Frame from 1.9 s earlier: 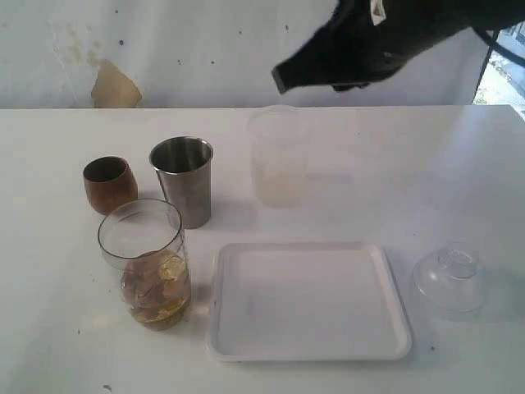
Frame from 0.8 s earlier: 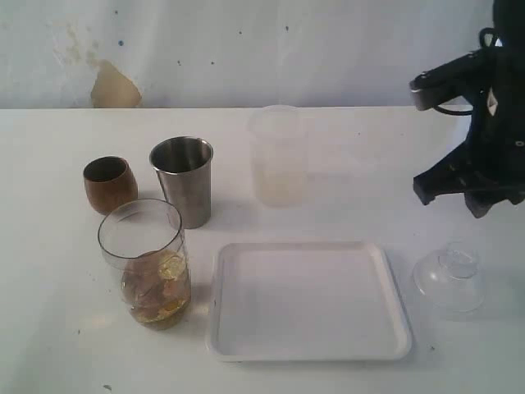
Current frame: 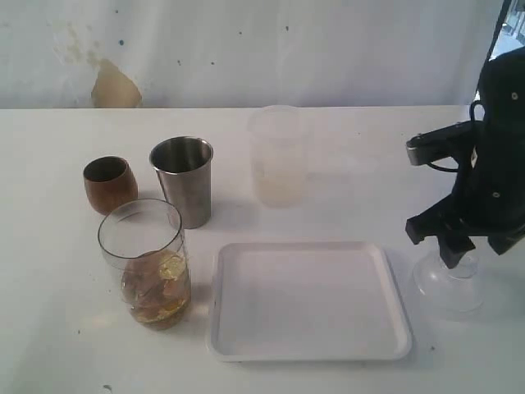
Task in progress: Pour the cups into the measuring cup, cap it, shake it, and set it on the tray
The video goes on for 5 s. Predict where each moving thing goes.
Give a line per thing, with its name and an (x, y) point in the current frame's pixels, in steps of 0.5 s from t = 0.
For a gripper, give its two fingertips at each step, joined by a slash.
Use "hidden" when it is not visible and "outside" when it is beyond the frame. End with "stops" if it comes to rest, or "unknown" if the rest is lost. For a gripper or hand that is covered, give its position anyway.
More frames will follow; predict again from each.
clear domed lid: (450, 279) (455, 281) (455, 281) (455, 281) (443, 276) (431, 272) (418, 268) (416, 265) (417, 234) (363, 172) (280, 178)
robot's right gripper: (448, 258)/(493, 244) (418, 261)/(460, 251) (448, 251)/(495, 240) (450, 264)/(490, 255) (450, 278)/(484, 269) (413, 287)/(455, 280) (409, 254)/(450, 248) (402, 250)/(439, 245) (409, 221)/(442, 216) (360, 158)/(395, 153) (273, 126)/(309, 121)

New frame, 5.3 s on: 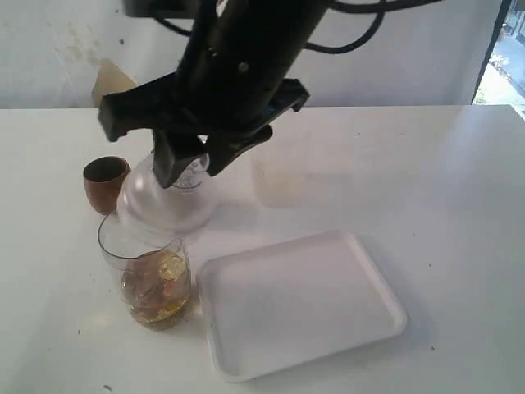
clear domed lid: (169, 194) (136, 209) (135, 193) (136, 190) (143, 193) (145, 207) (144, 215) stops
robot's right gripper: (157, 180)/(203, 169) (116, 196)/(163, 183) (117, 183)/(164, 170) (116, 177)/(163, 164) (125, 178)/(172, 165) (125, 198)/(170, 184) (125, 202)/(170, 188) (122, 208)/(167, 194) (116, 213)/(172, 195) (114, 191)/(172, 172) (111, 149)/(112, 149)

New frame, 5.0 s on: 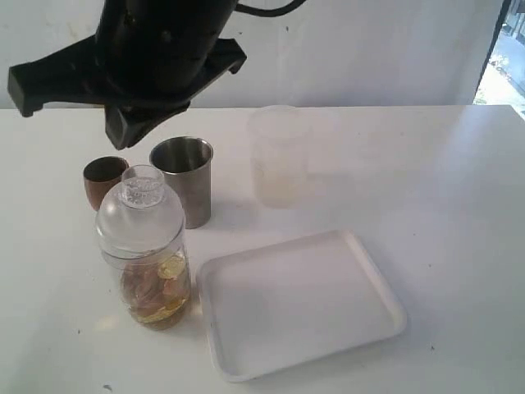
robot's right gripper: (114, 141)/(114, 141) (114, 180)/(114, 180) (113, 188)/(113, 188) (102, 202)/(102, 202) (107, 197)/(107, 197) (95, 195)/(95, 194) (94, 169)/(95, 169) (128, 186)/(128, 186) (127, 190)/(127, 190) (102, 159)/(102, 159) (119, 197)/(119, 197)

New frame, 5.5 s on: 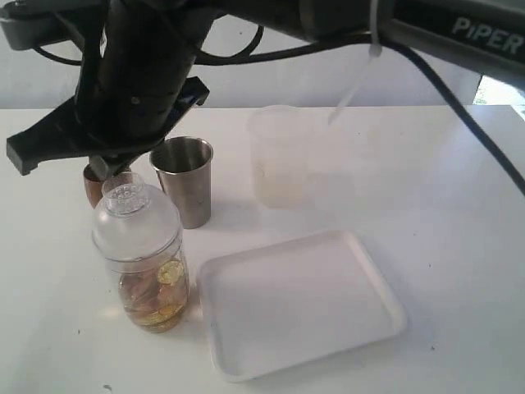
clear domed lid: (136, 222) (136, 222) (136, 222) (136, 222) (136, 222) (136, 222) (136, 221) (134, 218) (133, 216) (128, 214) (125, 215)
robot's right gripper: (95, 170)/(103, 167) (66, 138)/(141, 97) outside/(81, 36) (100, 236)/(169, 171) (138, 304)/(192, 248) (143, 296)/(216, 229) (123, 301)/(195, 237) (90, 278)/(168, 227) (81, 266)/(161, 216) (89, 263)/(154, 218) (88, 265)/(152, 218)

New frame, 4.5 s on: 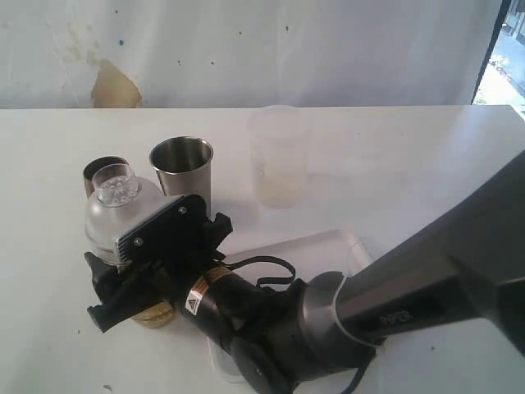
clear domed lid: (128, 214) (125, 215) (106, 162) (115, 149) (116, 152) (135, 139) (149, 126) (164, 111) (272, 62) (391, 12) (347, 44)
clear measuring cup: (141, 263) (140, 263) (127, 225) (137, 217) (138, 223) (154, 214) (169, 202) (186, 188) (281, 135) (390, 82) (364, 96)
robot's right gripper: (89, 263)/(154, 218) (88, 265)/(152, 218) (64, 197)/(141, 152) (93, 208)/(167, 165) (87, 215)/(163, 168) (74, 216)/(152, 164) (106, 197)/(177, 153) (135, 178)/(201, 135) (229, 67)/(297, 41) (347, 52)/(407, 35) (322, 86)/(366, 53)

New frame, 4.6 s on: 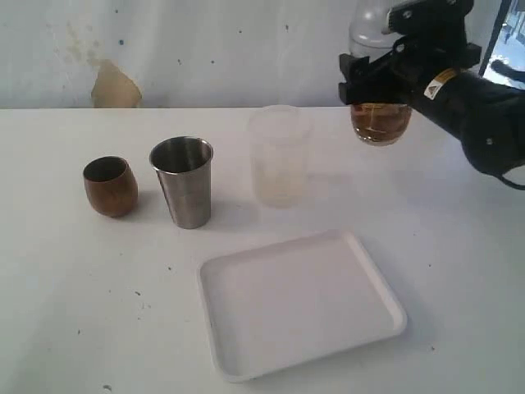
clear domed lid: (381, 25) (342, 47) (338, 42) (330, 46) (321, 49) (320, 53) (321, 61) (320, 69) (319, 70) stops
clear measuring cup: (381, 91) (361, 97) (365, 88) (367, 84) (367, 77) (373, 71) (377, 66) (378, 59) (378, 51) (376, 43) (373, 39)
robot's right gripper: (341, 64)/(397, 46) (323, 87)/(365, 52) (327, 81)/(365, 39) (326, 86)/(357, 39) (322, 86)/(344, 33) (332, 85)/(354, 32) (338, 88)/(347, 33) (342, 88)/(343, 33) (345, 87)/(340, 34) (344, 79)/(335, 28) (345, 75)/(331, 26)

